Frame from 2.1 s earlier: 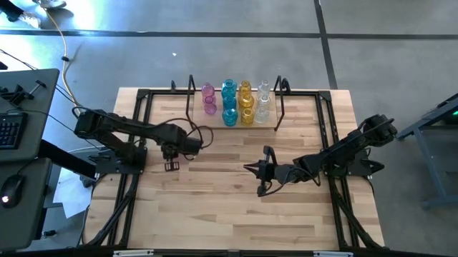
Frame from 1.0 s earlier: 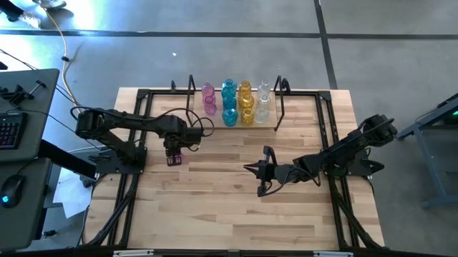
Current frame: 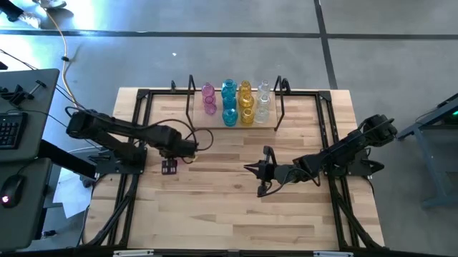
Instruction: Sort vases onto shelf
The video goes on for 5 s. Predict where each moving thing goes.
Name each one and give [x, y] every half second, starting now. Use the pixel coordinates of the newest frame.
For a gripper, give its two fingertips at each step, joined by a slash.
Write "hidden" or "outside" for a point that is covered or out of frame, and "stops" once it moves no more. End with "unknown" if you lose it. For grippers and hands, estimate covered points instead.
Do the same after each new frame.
pink glass vase: [177, 155] [179, 155] [180, 155] [181, 155] [181, 155] [182, 153] [187, 148] [203, 133] [210, 124] [211, 120] [212, 118]
robot's left gripper: [172, 149]/[172, 161] [175, 146]/[175, 158] [173, 146]/[174, 156] [173, 147]/[174, 157] [175, 148]/[176, 158] [173, 150]/[173, 156] [183, 143]/[183, 149] [199, 128]/[198, 135] [207, 120]/[206, 126] [210, 114]/[209, 120] [211, 115]/[210, 121]

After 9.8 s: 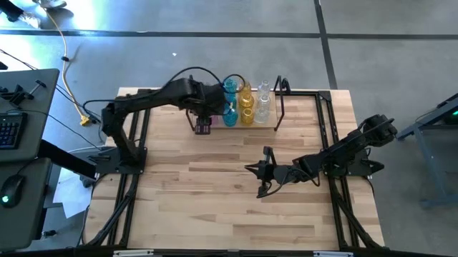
robot's left gripper: [209, 110]/[209, 119] [203, 109]/[204, 119] [203, 114]/[203, 120] [201, 128]/[201, 129] [195, 139]/[195, 139] [192, 145]/[192, 145] [186, 145]/[186, 145] [182, 146]/[182, 146] stops
robot's right gripper: [245, 167]/[245, 167] [245, 167]/[245, 167] [246, 167]/[246, 167] [247, 167]/[247, 167] [248, 165]/[248, 165] [259, 161]/[259, 161] [276, 146]/[276, 146] [284, 143]/[284, 143] [287, 136]/[287, 136] [289, 128]/[289, 128] [289, 127]/[289, 127]

